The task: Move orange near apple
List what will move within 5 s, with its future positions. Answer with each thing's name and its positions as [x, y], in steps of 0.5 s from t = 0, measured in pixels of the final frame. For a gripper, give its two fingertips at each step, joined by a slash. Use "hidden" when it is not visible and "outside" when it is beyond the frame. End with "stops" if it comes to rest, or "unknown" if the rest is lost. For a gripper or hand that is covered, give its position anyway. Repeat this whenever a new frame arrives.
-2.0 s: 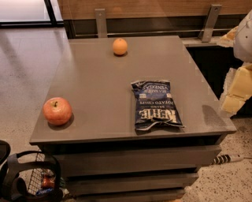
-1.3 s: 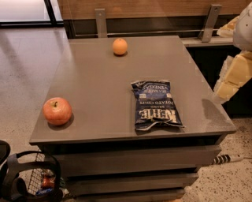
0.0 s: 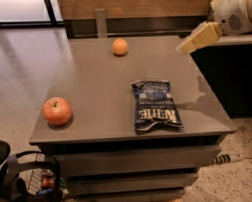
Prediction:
robot gripper: [179, 52]/[211, 4] [174, 50]/[206, 4] [163, 48]/[193, 6] [148, 47]/[178, 11] [136, 50]/[163, 18] [126, 55]/[151, 26] [120, 58]/[144, 33] [118, 57]/[141, 33] [114, 57]/[137, 34] [110, 57]/[132, 35] [108, 57]/[129, 37]

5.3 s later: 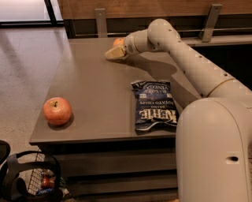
orange: [120, 47] [117, 47] [116, 47] [115, 45] [116, 40] [117, 36] [116, 38] [114, 48] [111, 66] [102, 82] [95, 92]
robot gripper: [107, 56]/[127, 38] [108, 54]/[121, 41] [108, 53]/[118, 42] [108, 51]/[118, 41] [109, 47]/[119, 36] [110, 44]/[119, 32] [109, 46]/[119, 33] [106, 56]/[117, 42] [103, 75]/[113, 60] [95, 93]/[104, 74] [89, 104]/[96, 83]

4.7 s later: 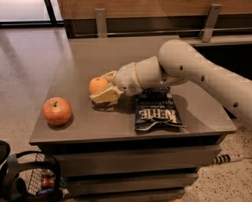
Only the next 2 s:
orange: [99, 87] [94, 95] [91, 98] [89, 99] [88, 100]
robot gripper: [92, 98]/[101, 79] [87, 107]/[94, 86] [85, 110]/[91, 88] [84, 112]/[90, 89] [82, 114]/[89, 90]

